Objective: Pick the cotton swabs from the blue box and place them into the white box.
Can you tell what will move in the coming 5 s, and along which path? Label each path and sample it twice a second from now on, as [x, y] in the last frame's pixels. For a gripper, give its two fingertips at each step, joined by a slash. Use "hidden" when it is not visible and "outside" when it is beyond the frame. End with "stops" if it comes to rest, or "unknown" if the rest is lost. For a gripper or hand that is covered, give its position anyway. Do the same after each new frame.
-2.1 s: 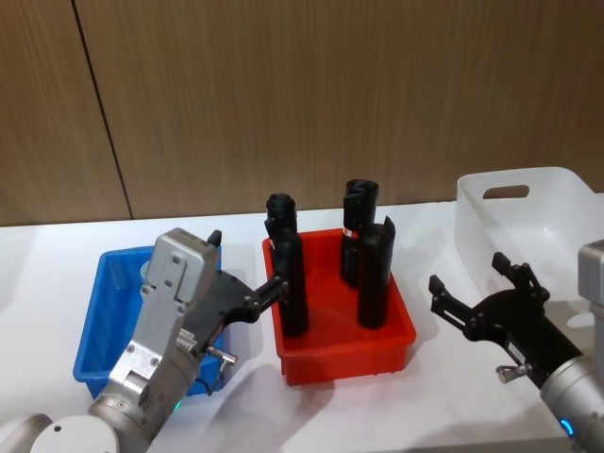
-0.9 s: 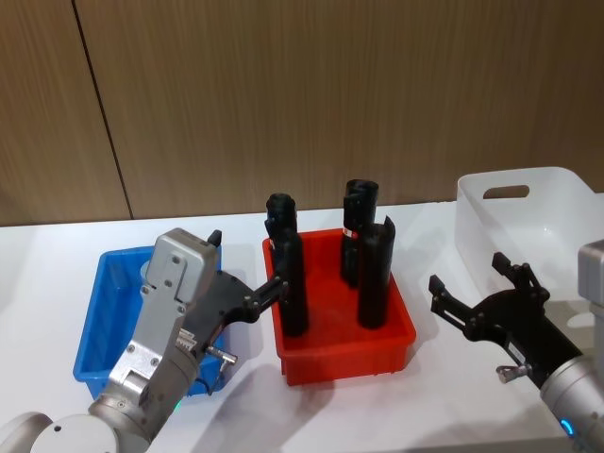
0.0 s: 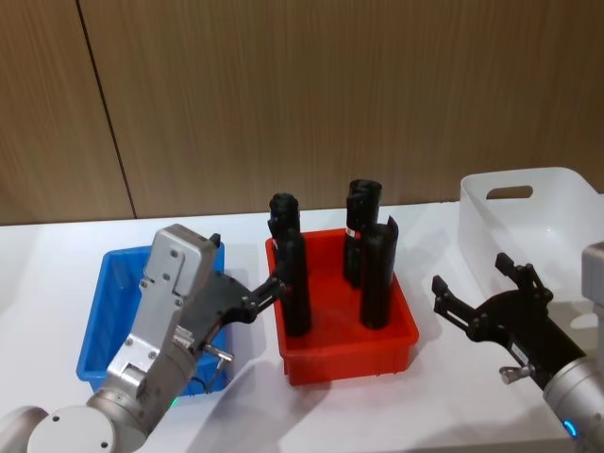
cotton swab jar with blue lid: hidden hidden [162, 335] [162, 335] [162, 335] [163, 333] [178, 319] [214, 289] [249, 260] [281, 245] [311, 239]
robot's left gripper: [213, 245]/[273, 272] [189, 270]/[247, 290] [142, 296]/[200, 305] [123, 308]/[180, 313] [130, 313]/[183, 318] [138, 320]/[179, 323] [145, 299]/[181, 306] [175, 247]/[212, 261] [223, 221]/[259, 238] [275, 213]/[309, 233] [306, 205]/[337, 225]

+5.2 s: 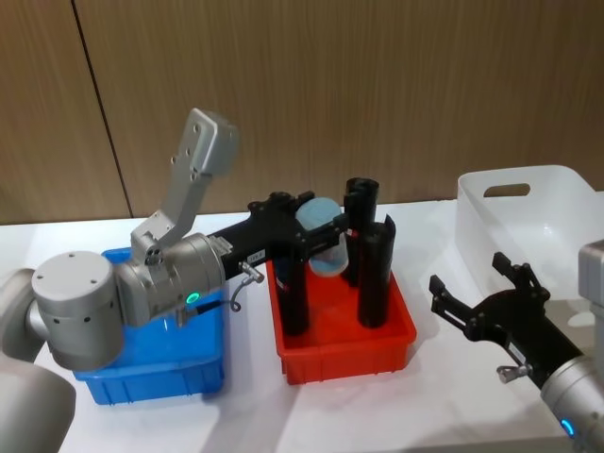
cotton swab jar with blue lid: [323, 237] [332, 235] [331, 235] [331, 234] [330, 234] [330, 234] [333, 234] [335, 233] [337, 241] [340, 251] [349, 251]
robot's left gripper: [312, 203]/[342, 224] [318, 201]/[348, 222] [320, 200]/[350, 221] [321, 200]/[350, 221] [321, 200]/[350, 221] [321, 200]/[350, 221] [320, 200]/[350, 221] [320, 200]/[350, 221] [319, 199]/[351, 221] [313, 196]/[357, 226] [313, 195]/[357, 226]
robot's right gripper: [434, 279]/[495, 257] [419, 282]/[478, 256] [384, 286]/[436, 250] [363, 283]/[410, 245] [344, 276]/[388, 240] [326, 268]/[368, 233] [316, 266]/[358, 231] [314, 260]/[351, 230] [317, 250]/[345, 227] stops

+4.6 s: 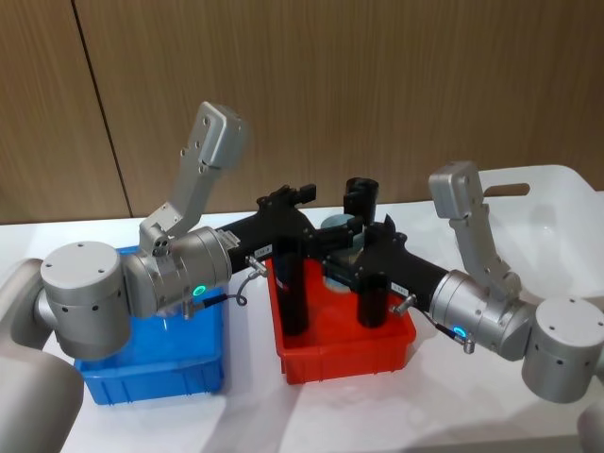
cotton swab jar with blue lid: [341, 253] [351, 251] [388, 241] [456, 221] [521, 208] [569, 269] [580, 285] stops
robot's left gripper: [313, 196]/[357, 226] [313, 195]/[357, 226] [313, 195]/[357, 226] [313, 195]/[357, 226] [313, 195]/[357, 226] [313, 195]/[357, 226] [313, 195]/[357, 226] [313, 195]/[357, 226] [303, 201]/[348, 233] [275, 215]/[326, 247] [247, 229]/[303, 259]
robot's right gripper: [316, 248]/[344, 225] [322, 245]/[351, 223] [358, 235]/[388, 216] [428, 210]/[460, 196] [496, 194]/[530, 183] [525, 196]/[568, 185] [534, 195]/[586, 184] [537, 194]/[589, 183] [531, 199]/[584, 187] [510, 216]/[564, 201] [487, 235]/[542, 218]

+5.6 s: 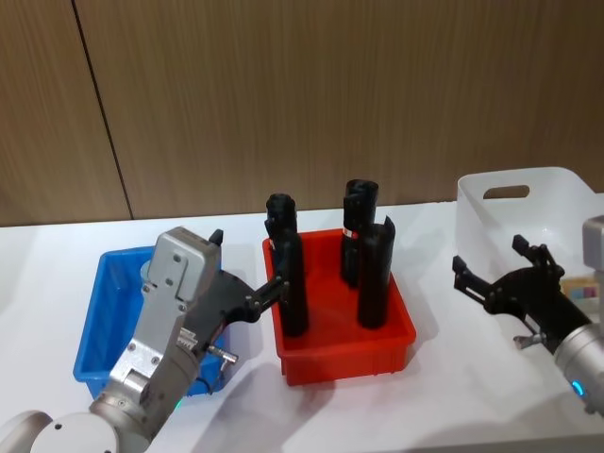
robot's right gripper: [457, 259]/[515, 239] [436, 276]/[496, 255] [434, 279]/[494, 257] [434, 278]/[495, 257] [428, 276]/[486, 252] [411, 271]/[463, 244] [387, 264]/[432, 237] [377, 253]/[419, 229] [375, 246]/[416, 225] [375, 244]/[415, 224] [361, 245]/[400, 223]

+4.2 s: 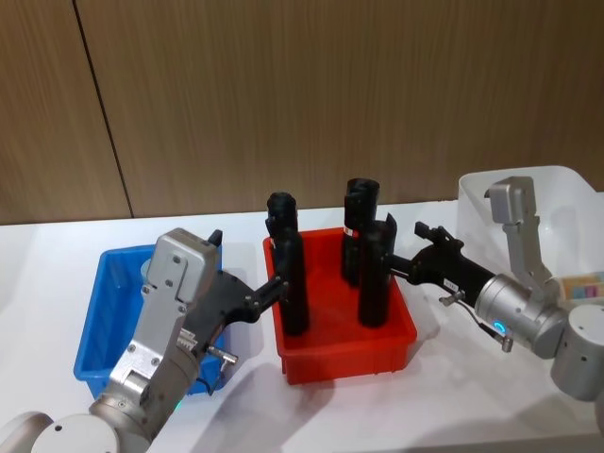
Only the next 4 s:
black garbage bag roll: [376, 273] [376, 271] [371, 273] [365, 276] [364, 270] [385, 234] [428, 220] [478, 228] [528, 236]
robot's right gripper: [375, 245]/[416, 224] [371, 244]/[410, 223] [352, 247]/[389, 223] [341, 244]/[366, 225] [342, 234]/[361, 219] [366, 193]/[388, 179] [428, 137]/[453, 126] [507, 99]/[537, 91] [558, 101]/[593, 94]

